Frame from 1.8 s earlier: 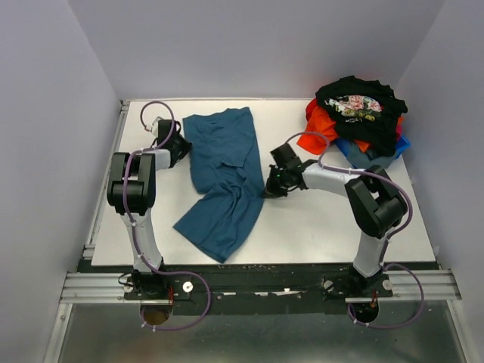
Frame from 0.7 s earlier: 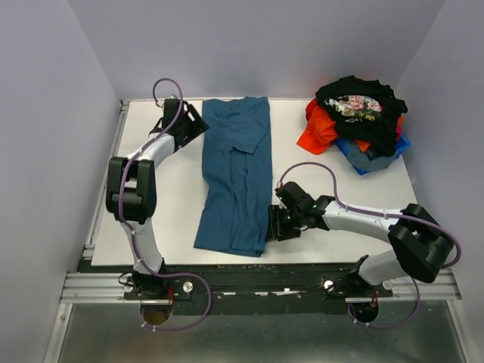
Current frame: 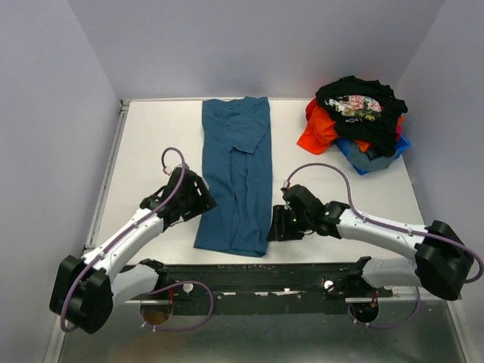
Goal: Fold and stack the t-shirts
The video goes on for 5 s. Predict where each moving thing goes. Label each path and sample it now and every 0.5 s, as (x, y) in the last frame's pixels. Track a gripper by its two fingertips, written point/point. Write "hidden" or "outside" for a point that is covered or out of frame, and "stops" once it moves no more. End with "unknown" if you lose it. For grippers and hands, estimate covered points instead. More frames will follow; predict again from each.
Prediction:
teal blue t-shirt: (237, 177) (237, 177) (238, 179) (239, 180) (239, 180) (239, 177) (240, 182) (240, 183) (240, 182) (239, 171) (238, 155)
robot's left gripper: (200, 211)/(215, 203) (193, 233)/(204, 224) (192, 242)/(202, 235) (198, 258)/(205, 254) (207, 251)/(207, 251) (212, 242)/(212, 242) (213, 257)/(213, 257) (214, 261)/(214, 261) (214, 262)/(214, 262) (220, 217)/(220, 217) (210, 167)/(210, 167)
robot's right gripper: (267, 239)/(278, 239) (265, 249)/(265, 249) (274, 253)/(274, 253) (275, 254)/(275, 254) (275, 253)/(275, 253) (274, 242)/(274, 242) (280, 253)/(280, 253) (279, 254)/(288, 253) (277, 257)/(279, 257) (275, 215)/(275, 215) (269, 175)/(269, 175)

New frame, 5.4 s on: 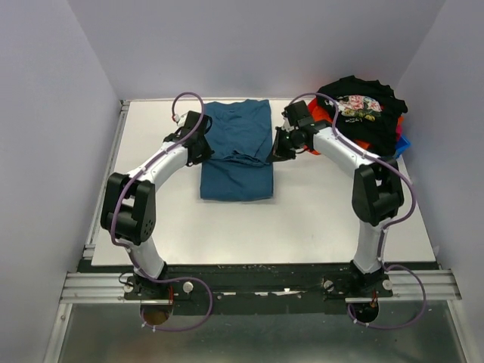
teal blue t-shirt: (237, 150) (237, 149) (237, 148) (237, 148) (237, 148) (237, 148) (237, 149) (243, 155) (249, 175) (248, 163) (247, 157)
robot's left gripper: (207, 157)/(207, 157) (210, 153)/(210, 153) (210, 147)/(210, 147) (202, 157)/(214, 148) (203, 186)/(212, 180) (199, 192)/(208, 187) (198, 195)/(207, 190) (209, 195)/(209, 195) (214, 212)/(214, 212) (211, 172)/(211, 172) (211, 138)/(211, 138)
robot's right gripper: (268, 161)/(268, 161) (270, 155)/(270, 155) (270, 151)/(270, 152) (276, 168)/(286, 172) (270, 187)/(276, 189) (270, 192)/(274, 193) (270, 194)/(270, 194) (275, 200)/(275, 200) (289, 215)/(289, 215) (288, 166)/(288, 166) (282, 136)/(282, 136)

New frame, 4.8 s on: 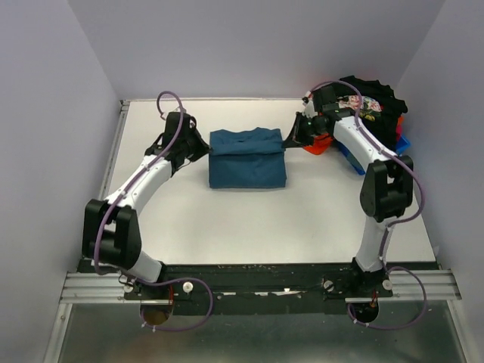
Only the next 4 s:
teal blue t-shirt: (247, 159) (247, 154) (247, 150) (247, 150) (246, 150) (191, 151) (181, 152) (172, 154) (172, 154)
robot's left gripper: (210, 148)/(210, 148) (214, 130)/(214, 130) (207, 138)/(216, 131) (210, 144)/(217, 140) (211, 144)/(211, 144) (155, 155)/(155, 155) (132, 164)/(145, 154) (176, 144)/(195, 133) (195, 193)/(216, 191)
robot's right gripper: (284, 146)/(284, 146) (280, 127)/(282, 129) (282, 135)/(291, 140) (277, 147)/(287, 150) (283, 142)/(292, 145) (277, 146)/(286, 149) (275, 147)/(293, 152) (293, 162)/(311, 164) (308, 186)/(326, 188)

